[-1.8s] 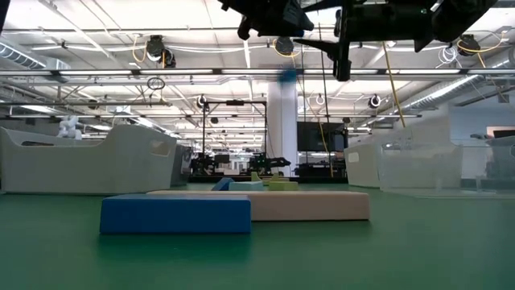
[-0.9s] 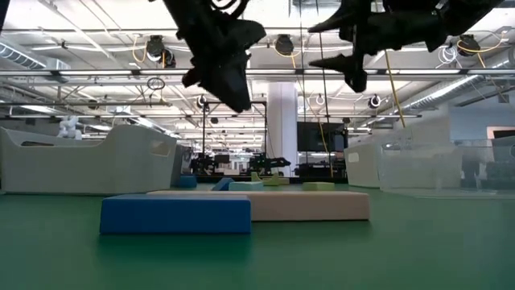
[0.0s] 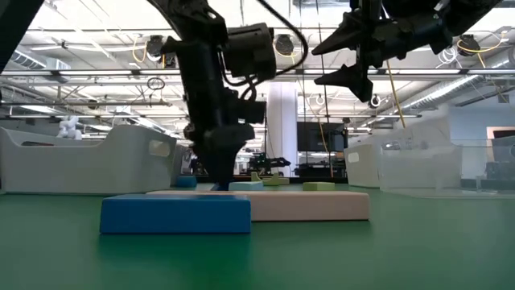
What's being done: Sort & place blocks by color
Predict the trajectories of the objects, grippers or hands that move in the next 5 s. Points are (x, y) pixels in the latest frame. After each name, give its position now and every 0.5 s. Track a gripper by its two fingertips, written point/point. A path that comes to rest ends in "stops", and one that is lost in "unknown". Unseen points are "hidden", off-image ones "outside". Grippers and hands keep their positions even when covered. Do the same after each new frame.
blue triangular block: (223, 185) (224, 185) (239, 146) (281, 88) (299, 64) (301, 63) (312, 64) (351, 93) hidden hidden hidden
robot's left gripper: (220, 186)/(228, 193) (224, 191)/(228, 194) (240, 145)/(246, 144) (291, 77)/(299, 72) (298, 64)/(306, 59) (297, 64)/(306, 60) (295, 61)/(306, 55) (279, 76)/(291, 71) (267, 91)/(282, 79) (263, 117)/(281, 106) (244, 167)/(264, 162)
robot's right gripper: (310, 55)/(313, 81) (310, 53)/(313, 80) (309, 52)/(313, 81) (307, 50)/(315, 81) (292, 40)/(296, 71) (283, 56)/(286, 74) (291, 63)/(292, 70) (332, 91)/(335, 97) (374, 126)/(380, 129) (365, 115)/(376, 124) (354, 86)/(362, 102)

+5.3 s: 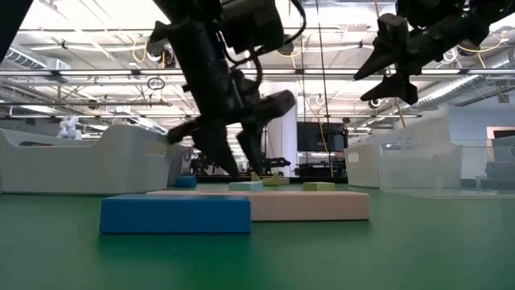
light blue block: (245, 187) (245, 180) (264, 131) (286, 39) (275, 21) (234, 71) (200, 105) hidden hidden hidden hidden
robot's left gripper: (239, 178)/(260, 175) (243, 195)/(262, 193) (275, 147)/(281, 144) (291, 35)/(295, 30) (287, 8)/(290, 4) (245, 84)/(248, 82) (180, 130)/(183, 130) (141, 165)/(147, 166) (156, 133)/(167, 131) (184, 52)/(192, 39) (197, 24)/(202, 7)
robot's right gripper: (353, 77)/(359, 95) (351, 72)/(357, 92) (348, 68)/(355, 89) (337, 38)/(340, 60) (334, 9)/(333, 33) (334, 12)/(334, 35) (333, 21)/(335, 42) (333, 27)/(336, 48) (334, 19)/(335, 44) outside/(387, 32) outside

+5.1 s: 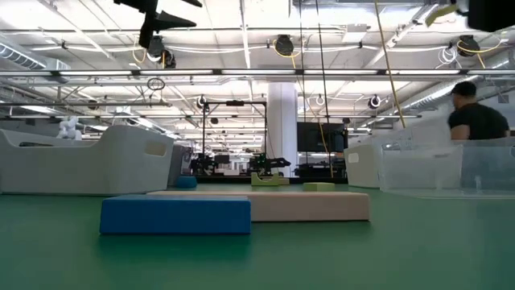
natural wooden block: hidden hidden hidden hidden hidden hidden hidden hidden (361, 20) (392, 53) (410, 110)
robot's left gripper: (197, 23)/(202, 6) (196, 17)/outside (194, 12)/outside (193, 10)/outside outside outside outside outside outside (175, 3)/outside (181, 45)/(190, 35)
robot's right gripper: outside outside outside outside outside outside outside outside/(360, 2) (354, 21)/(357, 29) (374, 47)/(375, 61) (450, 79)/(450, 94)

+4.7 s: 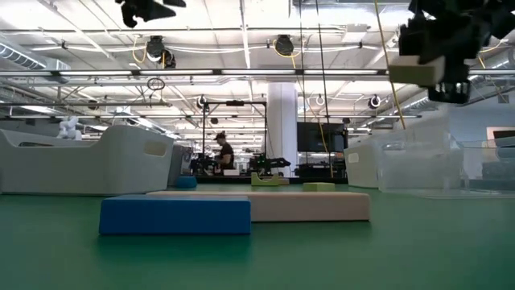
natural wooden block: (415, 71) (406, 136) (403, 178) (406, 180) stops
teal block: hidden hidden hidden hidden hidden hidden hidden hidden (91, 48) (198, 27) (283, 6)
robot's left gripper: (177, 14)/(186, 5) (181, 59)/(189, 48) (175, 48)/(180, 27) (51, 22)/outside outside outside outside outside (175, 48)/(193, 13) outside (286, 9)/outside
robot's right gripper: (419, 64)/(420, 79) (458, 82)/(459, 105) (444, 67)/(444, 101) (428, 50)/(423, 86) (430, 51)/(421, 86) (430, 51)/(420, 86) (431, 51)/(420, 86) (431, 51)/(420, 86) (427, 50)/(417, 85) (387, 38)/(379, 69) (352, 20)/(349, 48)

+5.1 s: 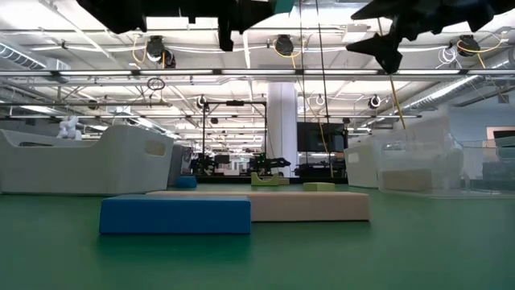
teal block: (282, 2) (256, 22) (207, 66) (159, 102) hidden hidden hidden hidden hidden hidden hidden
green arch block: (265, 180) (265, 180) (265, 180) (265, 180) (265, 180) (265, 180) (265, 180) (264, 180) (260, 174) (251, 136) (241, 71)
robot's left gripper: (284, 2)/outside (267, 13)/(271, 3) (197, 91)/(203, 88) (140, 128)/(148, 128) (131, 136)/(142, 136) (135, 137)/(157, 133) (175, 93)/(192, 77) (176, 68)/(190, 48) (176, 68)/(190, 48) (178, 70)/(192, 51) (219, 70)/(230, 46)
robot's right gripper: (349, 17)/(346, 44) (341, 14)/(340, 39) (327, 42)/(334, 60) (302, 57)/(312, 70) (300, 83)/(311, 88) (292, 105)/(301, 104) (270, 149)/(276, 146) (269, 177)/(275, 172) (265, 182)/(268, 181) (253, 136)/(257, 138) (243, 74)/(246, 77)

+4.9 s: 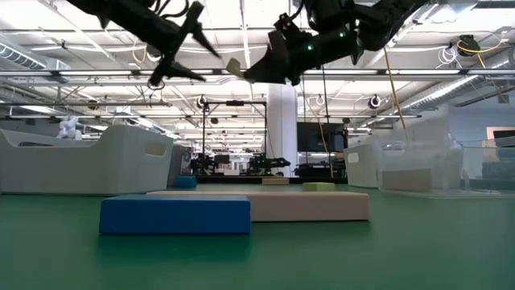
natural wooden block: (406, 180) (406, 180) (406, 180) (406, 180) (406, 180) (406, 180) (406, 180) (408, 180) (415, 180) stops
green arch block: (242, 71) (238, 70) (237, 51) (237, 49) (235, 48) (200, 81) (117, 105) hidden hidden hidden hidden
clear plastic bin: (448, 168) (448, 168) (448, 168) (448, 168) (448, 168) (448, 168) (448, 168) (450, 168) (456, 168) stops
robot's left gripper: (208, 79)/(222, 57) (230, 72)/(241, 46) (234, 69)/(244, 41) (238, 58)/(244, 37) (239, 51)/(244, 38) (200, 94)/(208, 83) (109, 114)/(121, 109) (90, 129)/(125, 119) (102, 124)/(144, 106) (132, 113)/(169, 86) (133, 106)/(170, 75)
robot's right gripper: (244, 75)/(248, 78) (240, 73)/(244, 75) (240, 55)/(244, 57) (240, 57)/(244, 59) (248, 79)/(258, 87) (287, 78)/(295, 97) (287, 133)/(297, 142) (287, 161)/(309, 170) (298, 167)/(321, 174) (296, 164)/(319, 171) (301, 199)/(323, 199)

